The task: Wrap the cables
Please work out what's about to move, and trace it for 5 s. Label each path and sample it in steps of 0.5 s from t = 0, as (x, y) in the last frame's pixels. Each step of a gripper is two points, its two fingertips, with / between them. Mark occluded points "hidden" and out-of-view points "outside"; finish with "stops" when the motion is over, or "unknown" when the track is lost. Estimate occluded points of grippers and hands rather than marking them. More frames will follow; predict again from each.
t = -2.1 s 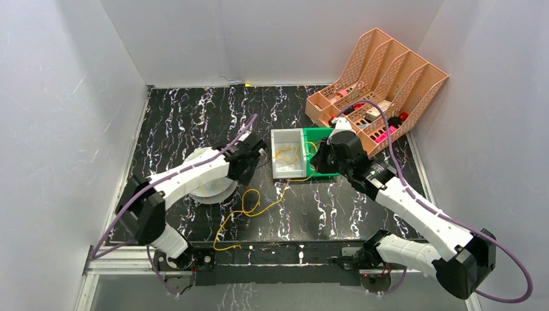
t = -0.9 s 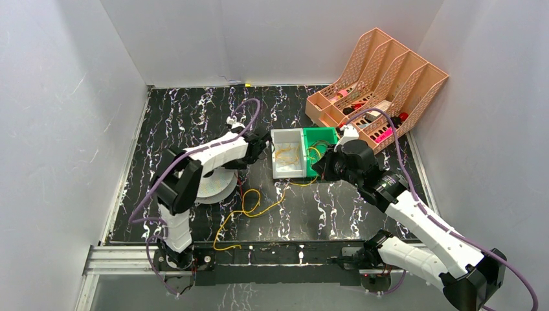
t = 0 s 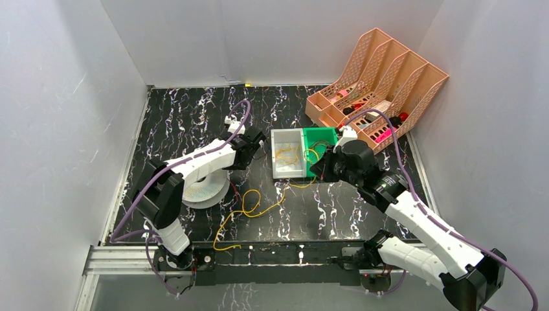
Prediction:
white cable spool: (204, 185) (204, 184) (199, 182) (199, 179) (221, 168) (242, 162) (249, 167) (252, 169) stops
robot's left gripper: (210, 163)/(229, 164) (203, 165)/(220, 168) (204, 164)/(210, 165) (198, 156)/(200, 156) (218, 145)/(219, 145) (232, 147)/(234, 148) (241, 152)/(242, 152) (244, 151)/(246, 152) (244, 151)/(249, 153) (241, 149)/(251, 152) (231, 145)/(248, 150)
robot's right gripper: (311, 168)/(311, 168) (312, 169)/(312, 169) (310, 171)/(310, 171) (309, 171)/(309, 171) (307, 166)/(307, 166) (300, 164)/(300, 164) (285, 165)/(285, 165) (274, 163)/(274, 163) (269, 162)/(269, 162) (267, 160)/(267, 160) (266, 155)/(266, 155)

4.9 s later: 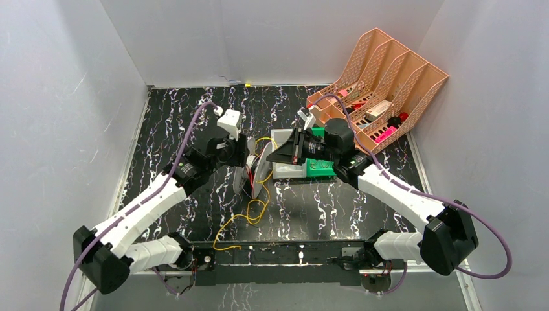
white plastic bin: (288, 154) (288, 154) (288, 154) (288, 154) (288, 154) (288, 154) (288, 154) (289, 154) (293, 157) (297, 161) (298, 162)
robot's left gripper: (236, 147)/(248, 151) (231, 145)/(250, 152) (233, 146)/(253, 155) (234, 148)/(254, 158) (235, 150)/(254, 159) (236, 151)/(251, 158) (239, 153)/(249, 157) (243, 155)/(246, 157) (243, 156)/(245, 157) (247, 158)/(248, 159) (242, 162)/(244, 163)
robot's right gripper: (267, 157)/(267, 157) (262, 154)/(262, 154) (261, 162)/(261, 162) (255, 162)/(255, 162) (254, 159)/(254, 159) (252, 158)/(252, 158) (254, 161)/(254, 161) (254, 161)/(254, 161) (260, 158)/(260, 158) (272, 155)/(272, 155) (281, 154)/(281, 155)

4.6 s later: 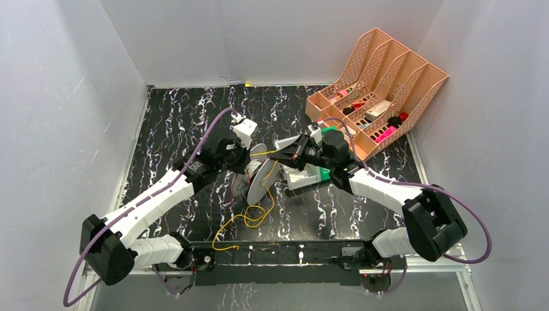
white cable spool: (256, 174) (252, 168) (248, 162) (244, 155) (245, 153) (246, 153) (243, 156) (243, 168) (252, 169) (256, 153) (254, 140)
yellow cable: (252, 207) (252, 202) (253, 197) (253, 192) (254, 191) (256, 190) (266, 181) (279, 179) (280, 185) (278, 184) (272, 183)
robot's left gripper: (247, 159)/(249, 159) (243, 162)/(245, 163) (238, 159)/(239, 160) (232, 146)/(233, 147) (230, 138)/(231, 138) (230, 136)/(232, 137) (230, 138)/(232, 138) (228, 142)/(230, 143) (233, 152)/(234, 153) (238, 143)/(240, 144) (231, 129)/(232, 129)
robot's right gripper: (272, 155)/(272, 155) (279, 155)/(279, 155) (286, 155)/(287, 155) (285, 158)/(289, 160) (267, 178)/(274, 176) (261, 179)/(269, 175) (270, 174)/(270, 174) (305, 150)/(305, 150) (306, 160)/(306, 160) (296, 175)/(296, 175) (277, 181)/(277, 181)

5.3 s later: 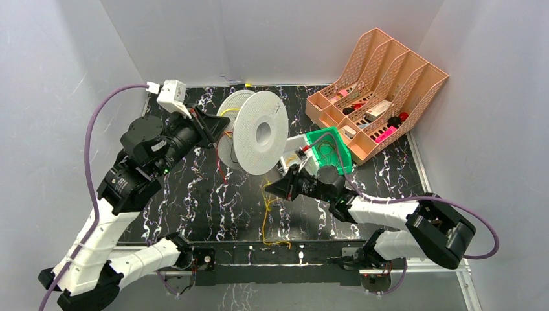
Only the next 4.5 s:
white cable spool: (253, 131) (256, 125) (255, 124) (252, 119) (246, 116) (239, 117) (237, 135) (239, 151) (242, 164) (245, 176)
yellow cable: (269, 184) (263, 183) (264, 185) (266, 185) (263, 184) (262, 185) (257, 192) (261, 192) (268, 189) (275, 186)
robot's left gripper: (227, 117)/(228, 117) (229, 111)/(231, 111) (227, 106)/(228, 106) (224, 101)/(226, 101) (223, 101)/(225, 101) (218, 102)/(220, 102) (222, 120)/(224, 120) (225, 134)/(227, 135) (233, 149)/(234, 150) (239, 153)/(241, 154)
robot's right gripper: (265, 188)/(266, 187) (260, 191)/(262, 190) (266, 203)/(267, 202) (272, 202)/(272, 202) (268, 203)/(268, 203) (265, 209)/(265, 209) (256, 194)/(256, 194) (260, 172)/(260, 172) (270, 151)/(270, 151) (283, 154)/(283, 154)

